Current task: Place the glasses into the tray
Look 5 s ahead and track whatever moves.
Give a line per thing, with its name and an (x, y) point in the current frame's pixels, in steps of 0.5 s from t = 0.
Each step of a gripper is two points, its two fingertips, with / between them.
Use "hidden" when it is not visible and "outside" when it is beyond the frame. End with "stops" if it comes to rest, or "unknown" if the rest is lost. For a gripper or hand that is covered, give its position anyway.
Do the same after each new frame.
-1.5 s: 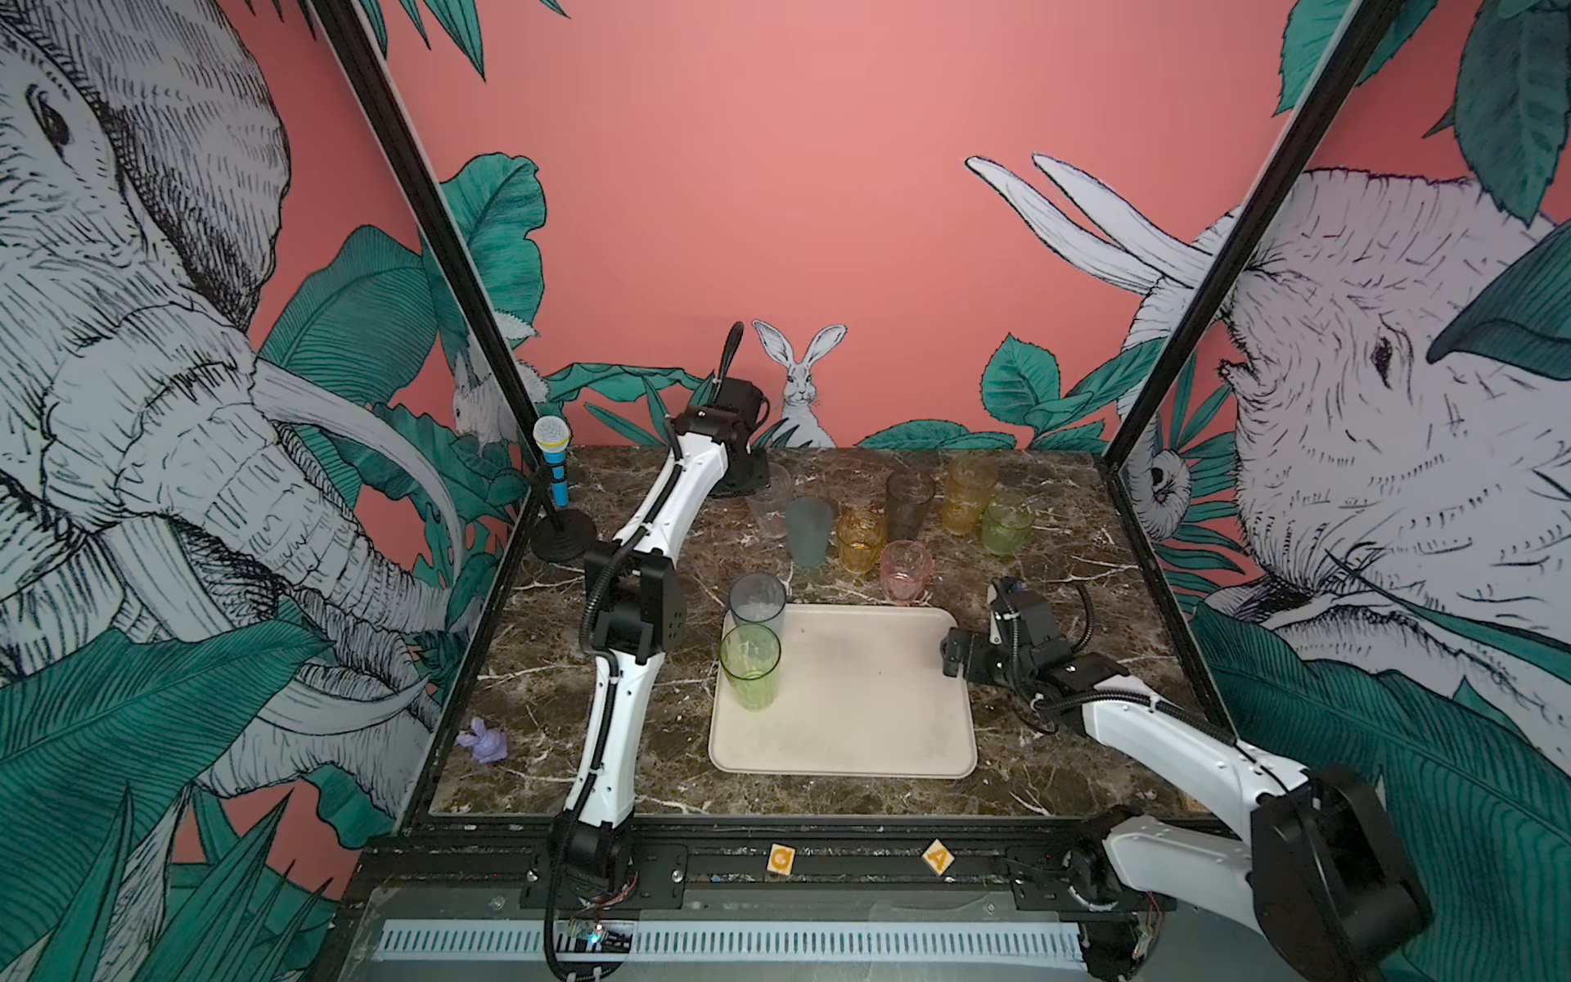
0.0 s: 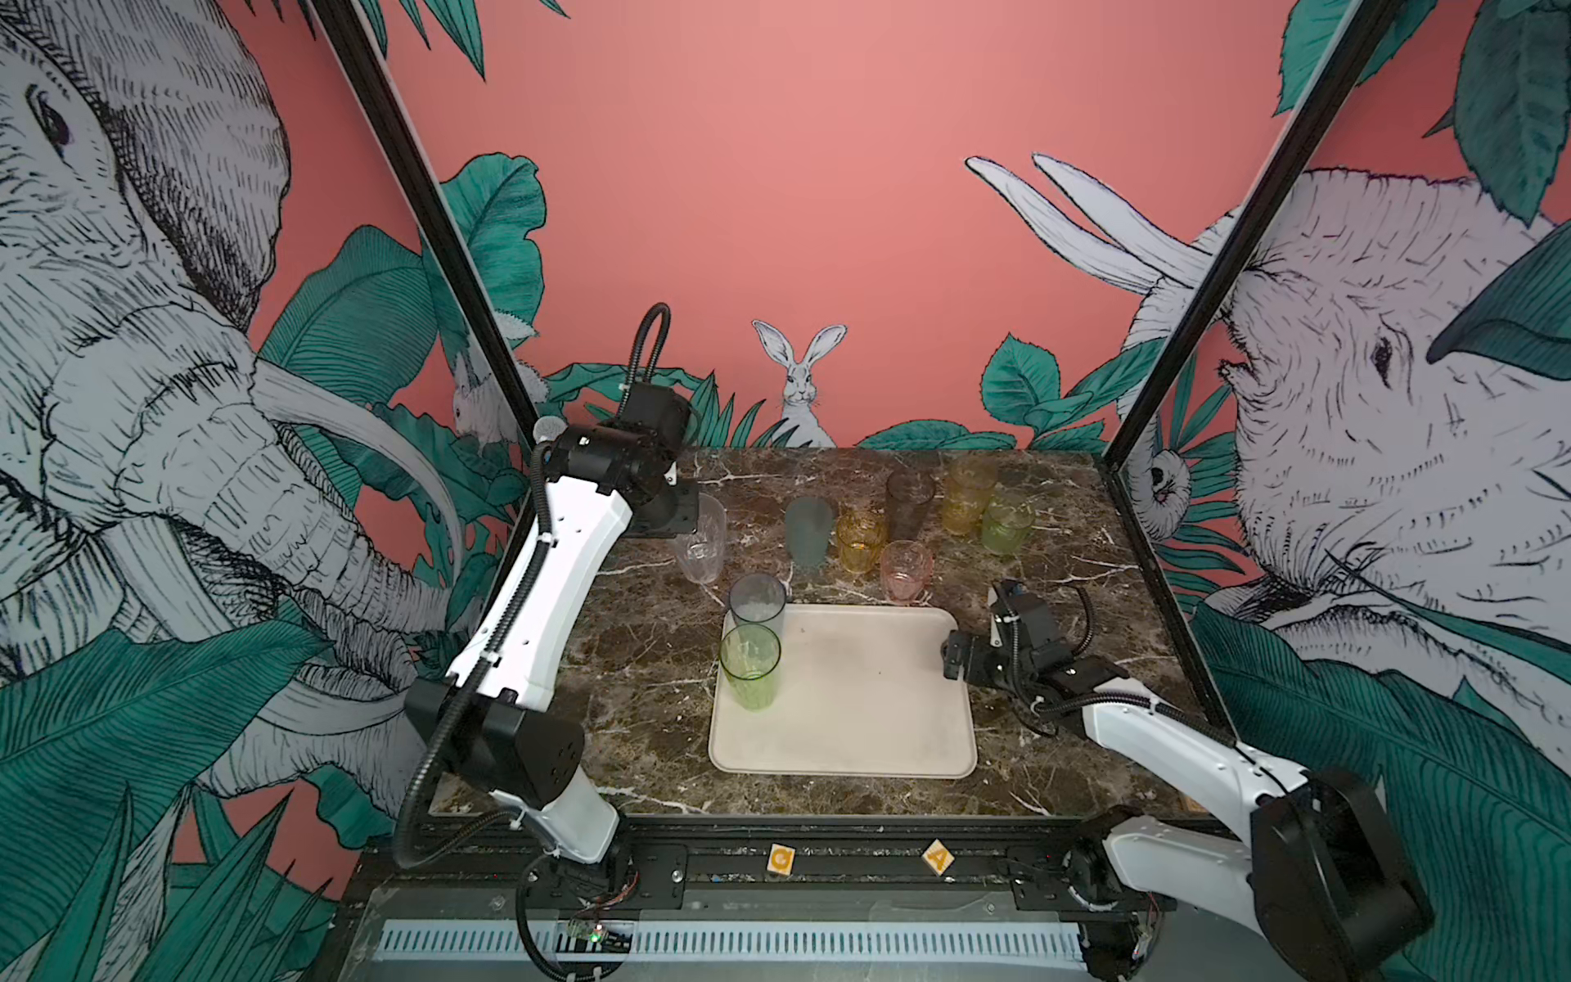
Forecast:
clear glass: (702, 540) (668, 591) (651, 645) (658, 685) (668, 710) (682, 724) (699, 728) (720, 729) (732, 729) stops
robot's left gripper: (665, 523)/(668, 523) (627, 581)/(631, 581) (608, 636)/(611, 636) (613, 672)/(616, 672) (629, 701)/(633, 701) (643, 714)/(646, 714) (662, 712)/(666, 713) (687, 715)/(690, 716) (701, 719)/(704, 720) (708, 716)/(711, 717) (713, 712)/(717, 712)

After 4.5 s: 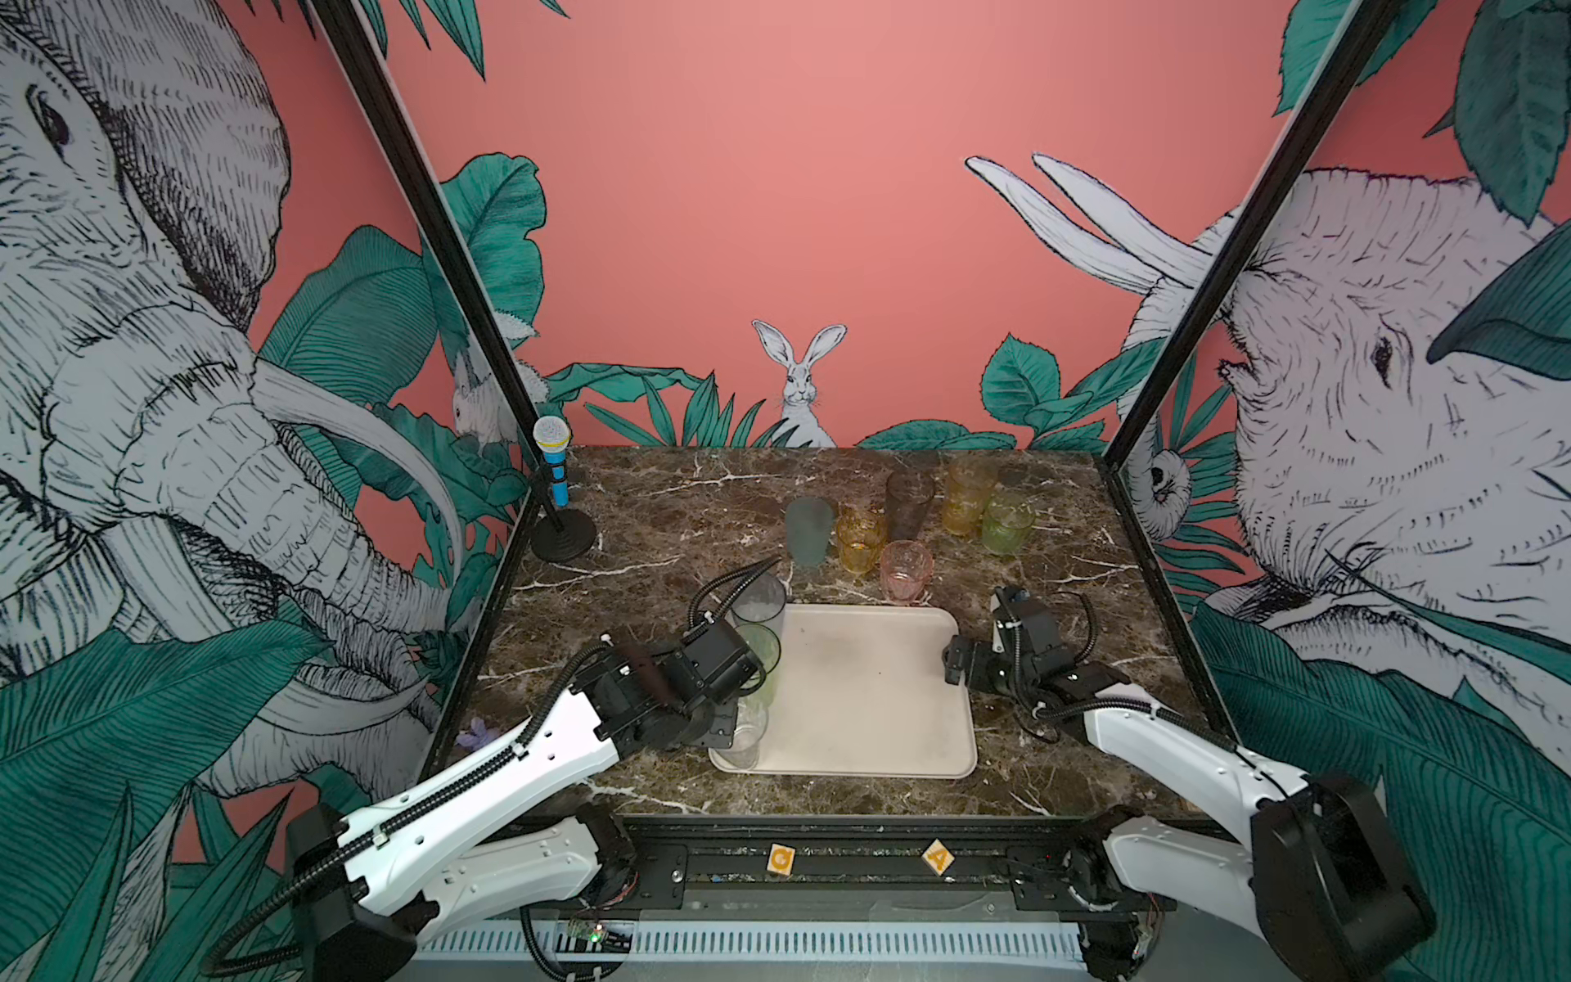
robot's left gripper: (708, 716)/(711, 717) (713, 712)/(717, 712) (714, 709)/(718, 710) (707, 702)/(723, 704) (695, 672)/(729, 676) (647, 625)/(713, 628) (623, 582)/(697, 585) (619, 576)/(691, 575) (624, 577)/(694, 576) stops
robot's right gripper: (943, 649)/(995, 663) (943, 649)/(995, 663) (943, 649)/(995, 662) (944, 649)/(996, 662) (944, 649)/(996, 662) (949, 638)/(1001, 653) (953, 597)/(1009, 612) (939, 537)/(993, 553) (930, 483)/(987, 499) (911, 460)/(966, 477) (908, 461)/(958, 479)

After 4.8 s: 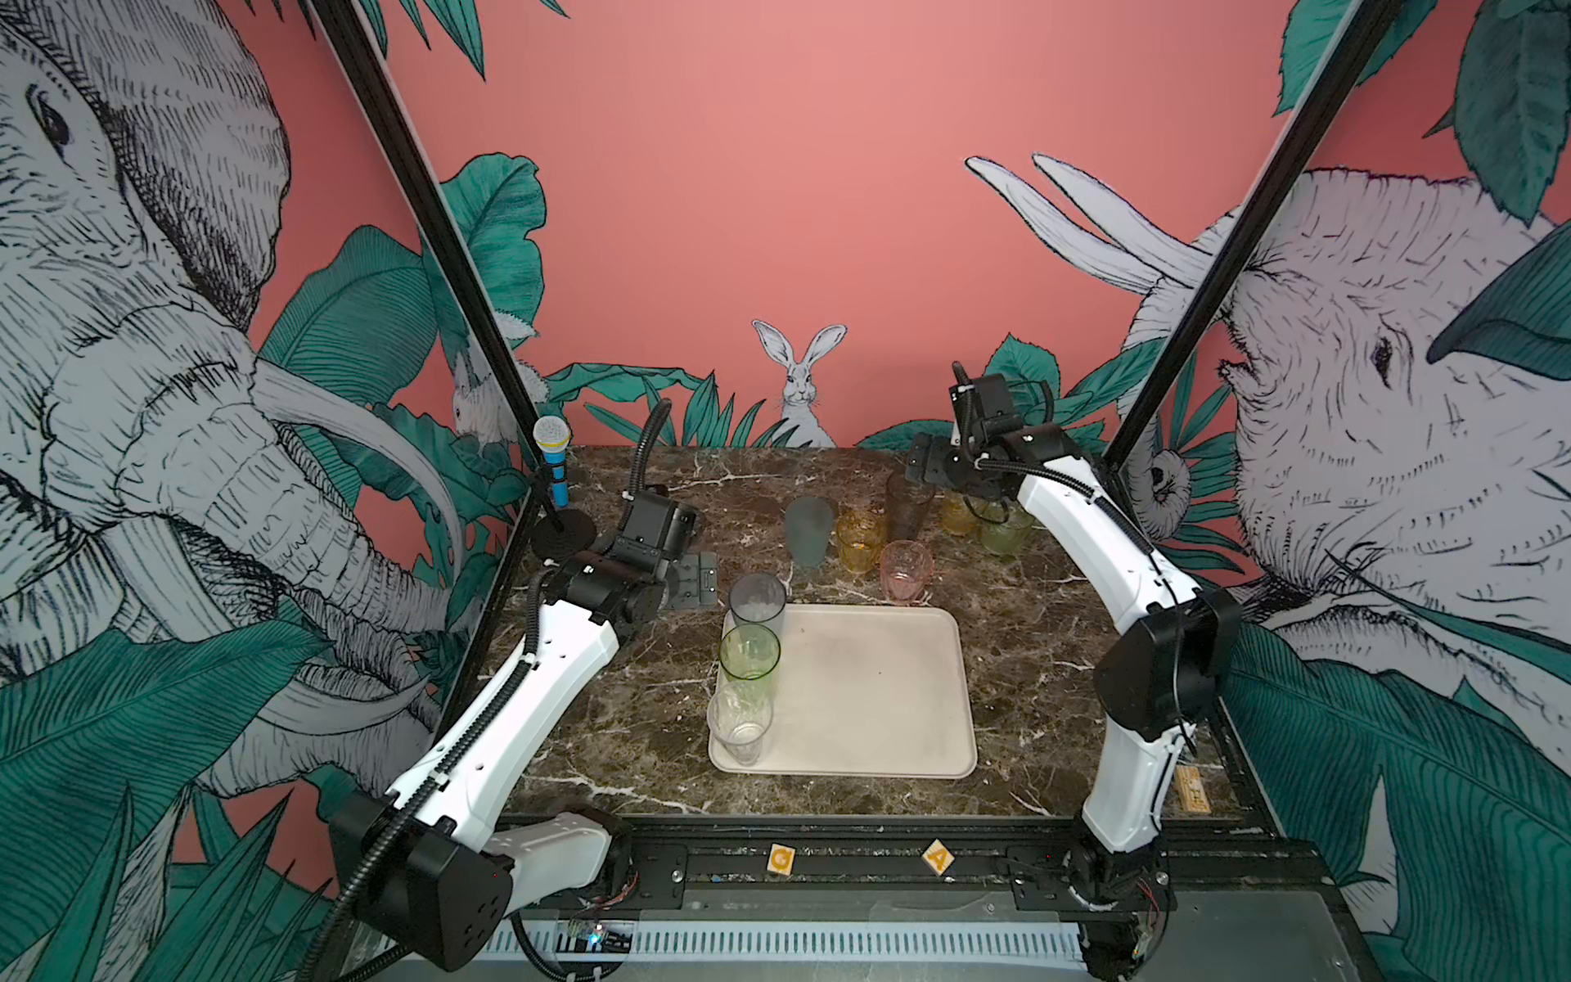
dark smoky glass: (908, 503) (908, 503) (908, 503) (908, 503) (906, 503) (906, 503) (912, 503) (924, 491) (937, 475) (915, 528) (891, 598)
robot's right gripper: (909, 458)/(961, 475) (905, 466)/(950, 482) (910, 472)/(944, 485) (916, 482)/(938, 490) (920, 488)/(932, 492) (927, 490)/(929, 491) (932, 490)/(934, 491) (948, 472)/(950, 473) (969, 456)/(971, 456) (944, 510)/(947, 511) (914, 586)/(917, 586)

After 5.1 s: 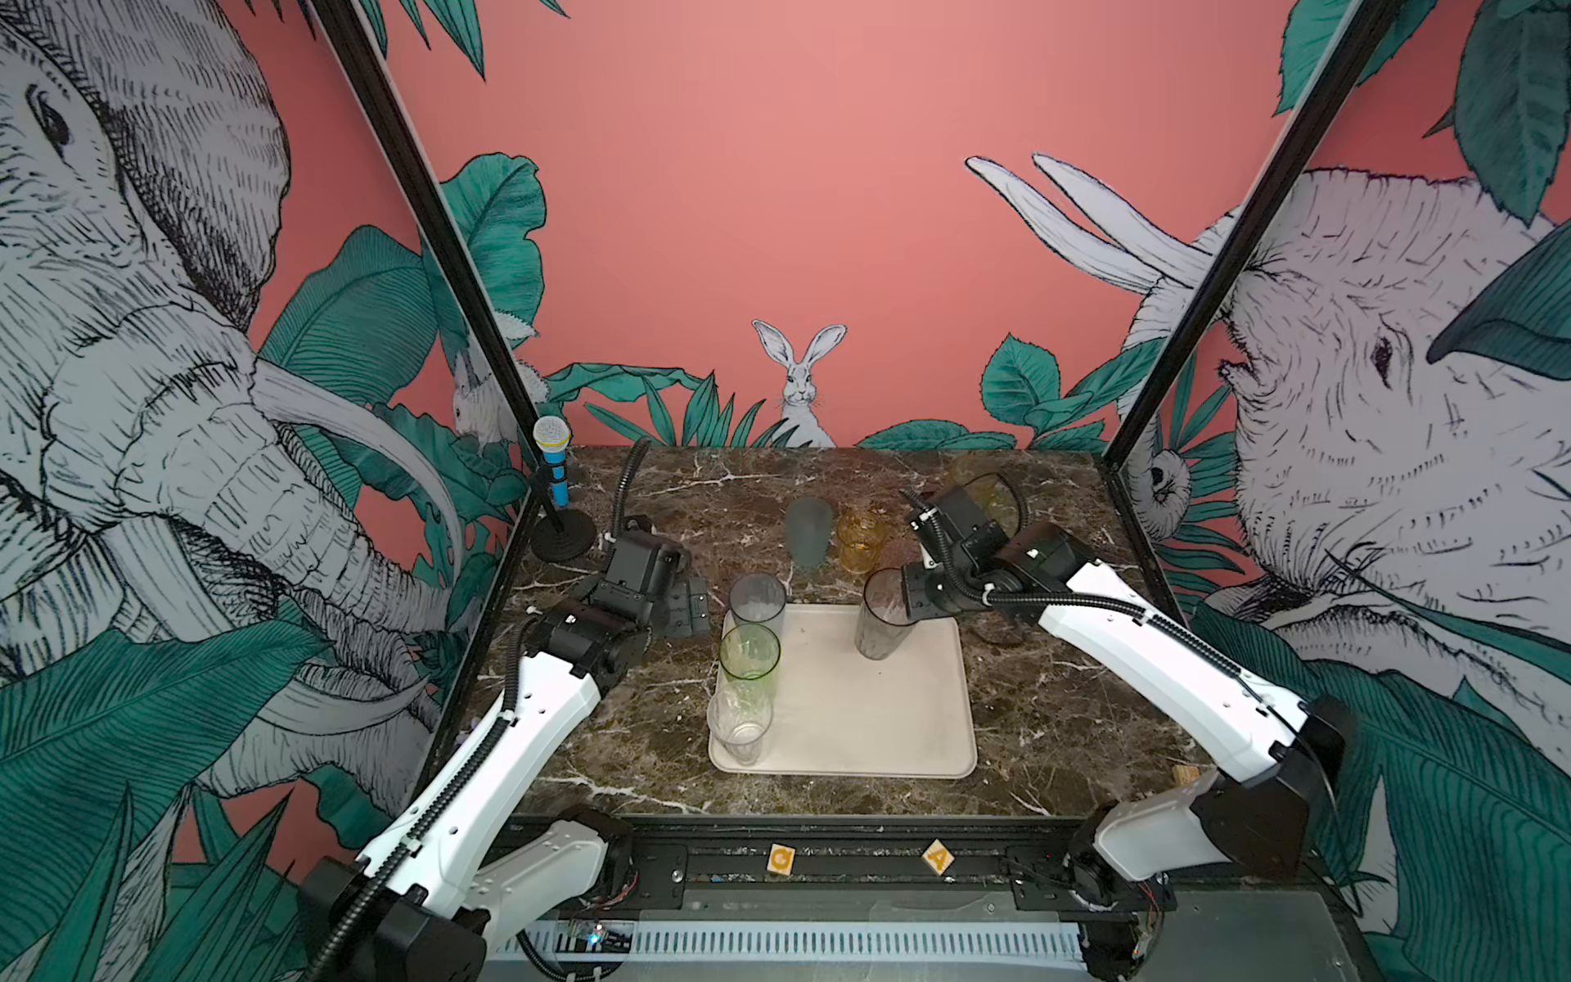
dark smoky glass: (886, 611) (859, 624) (852, 626) stops
robot's right gripper: (910, 595)/(912, 595) (882, 605)/(884, 605) (871, 608)/(874, 608) (864, 600)/(866, 600) (864, 597)/(867, 596) (864, 595)/(866, 595) (854, 591)/(872, 590) (842, 563)/(867, 561) (834, 524)/(860, 522) (825, 497)/(851, 494) (816, 491)/(841, 488)

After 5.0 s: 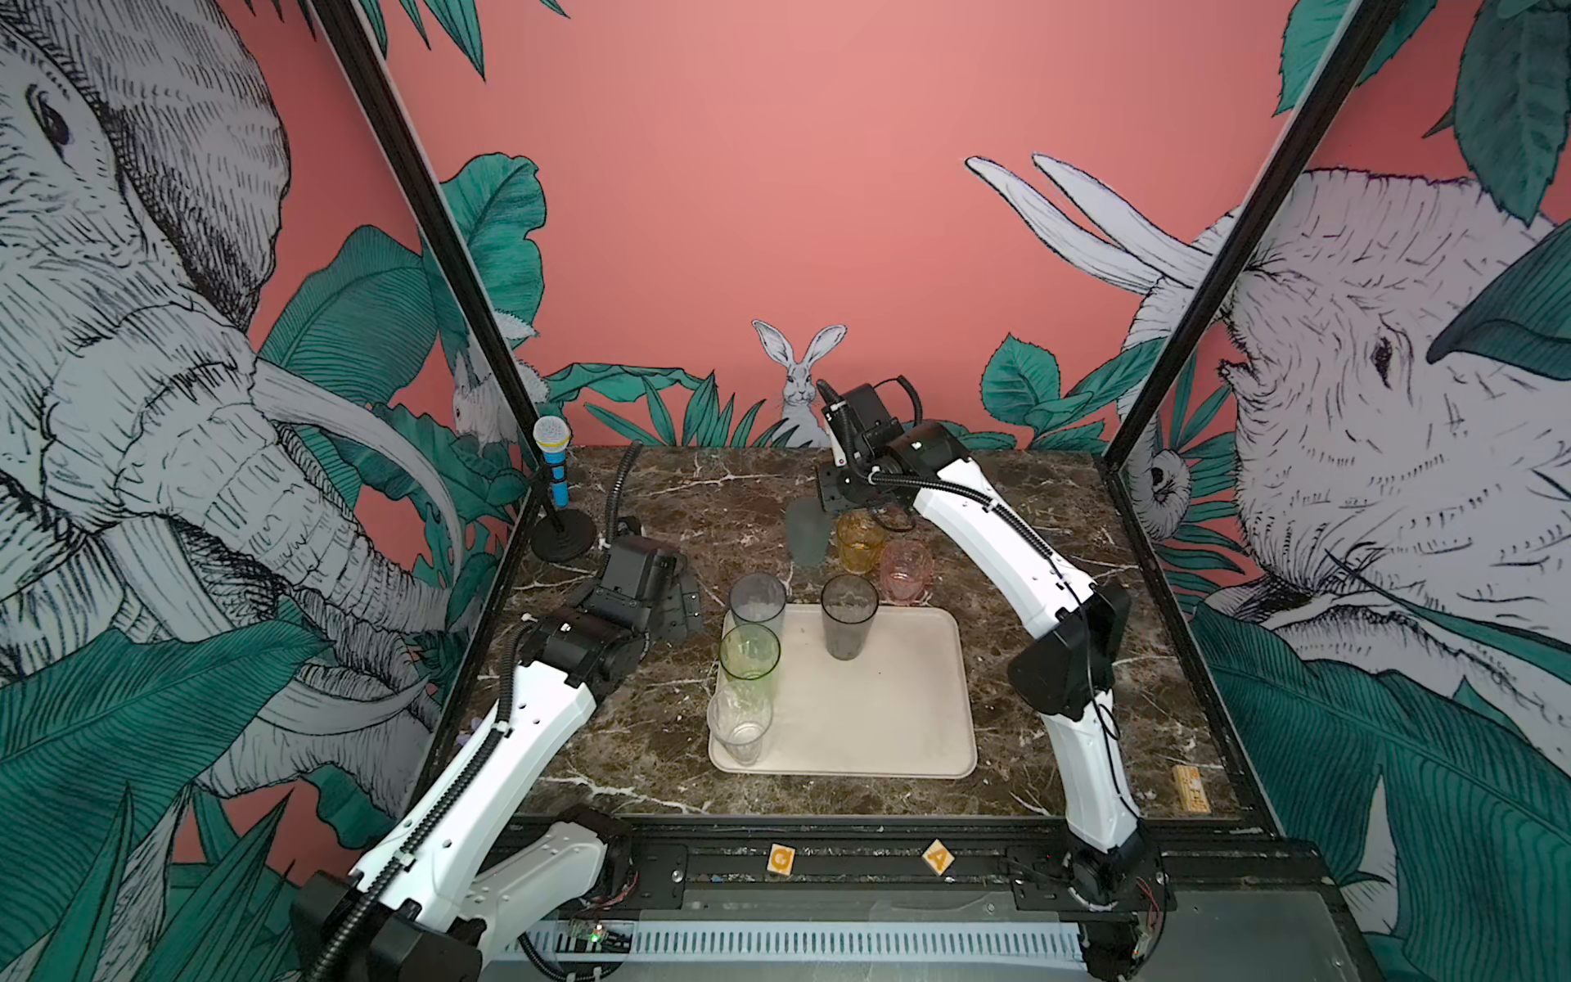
frosted teal glass: (808, 533) (808, 533) (808, 533) (808, 533) (808, 533) (808, 532) (808, 530) (809, 528) (810, 526) (820, 489) (849, 464)
robot's right gripper: (816, 491)/(841, 488) (813, 496)/(837, 493) (809, 507)/(832, 505) (810, 509)/(833, 506) (815, 507)/(832, 505) (817, 501)/(823, 500) (815, 502)/(823, 501) (817, 503)/(820, 502) (819, 503)/(822, 503) (835, 469)/(838, 469) (867, 446)/(870, 446)

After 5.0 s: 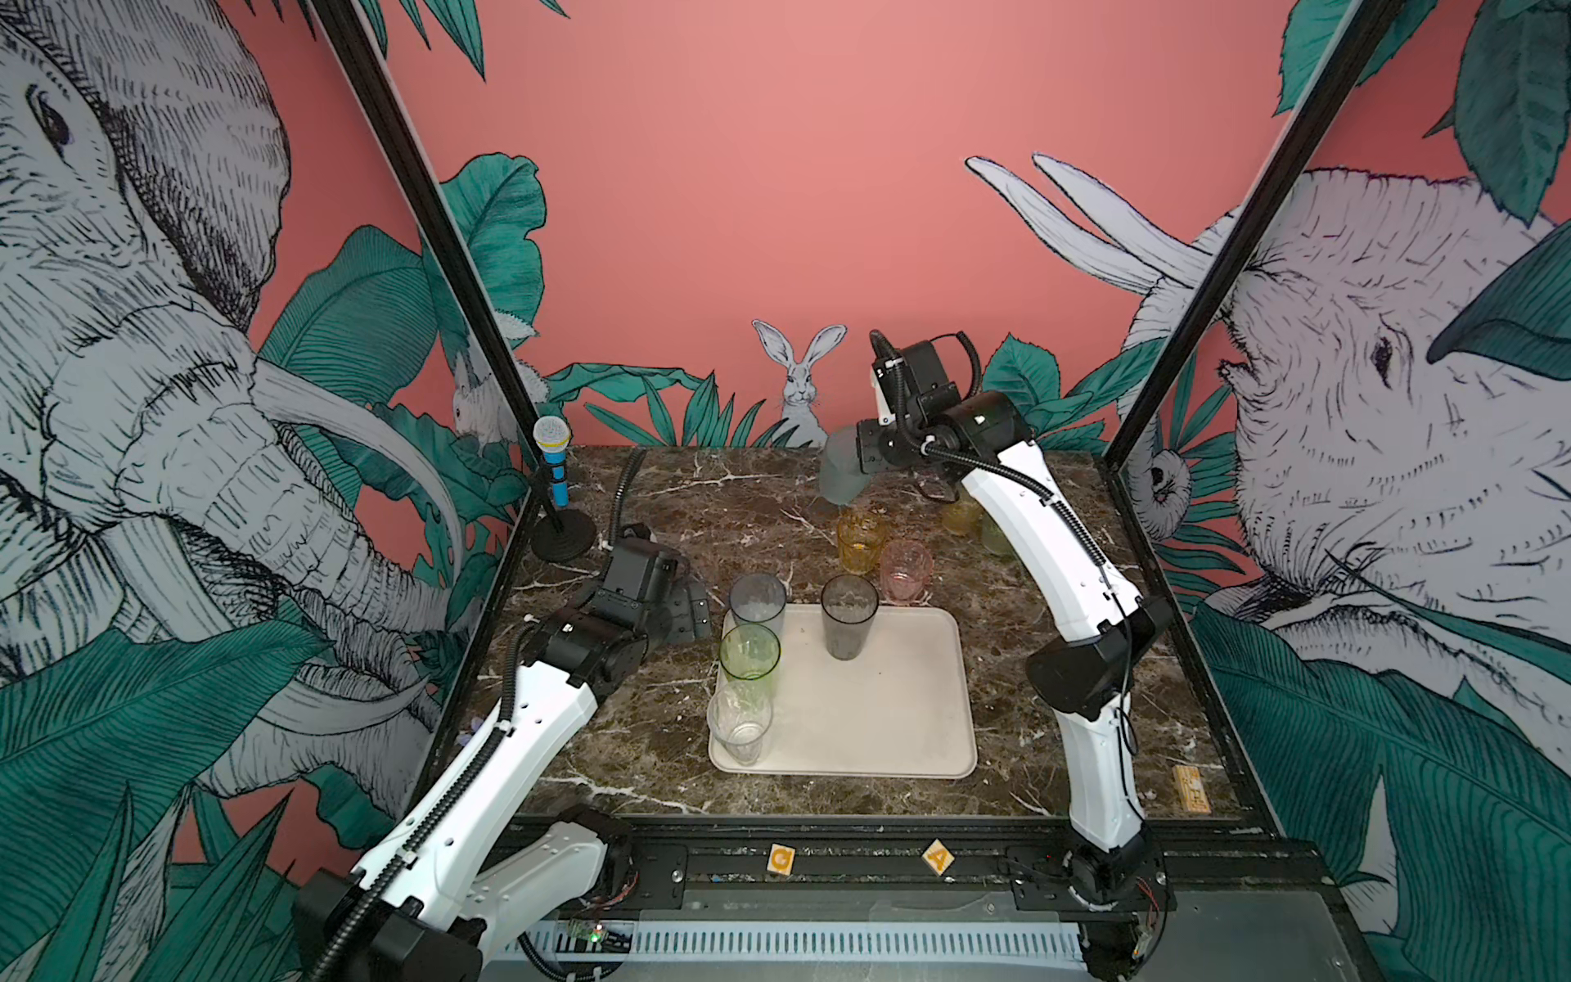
frosted teal glass: (849, 464) (871, 466) (903, 496) (937, 535) (955, 584) (950, 629) (924, 664) (897, 679) (879, 685) (865, 687) (857, 689)
robot's right gripper: (867, 446)/(870, 446) (895, 449)/(899, 449) (930, 478)/(934, 478) (970, 521)/(974, 521) (982, 573)/(985, 573) (975, 620)/(978, 619) (946, 652)/(949, 651) (914, 666)/(917, 665) (893, 671)/(896, 670) (881, 675)/(884, 674) (875, 679)/(878, 678)

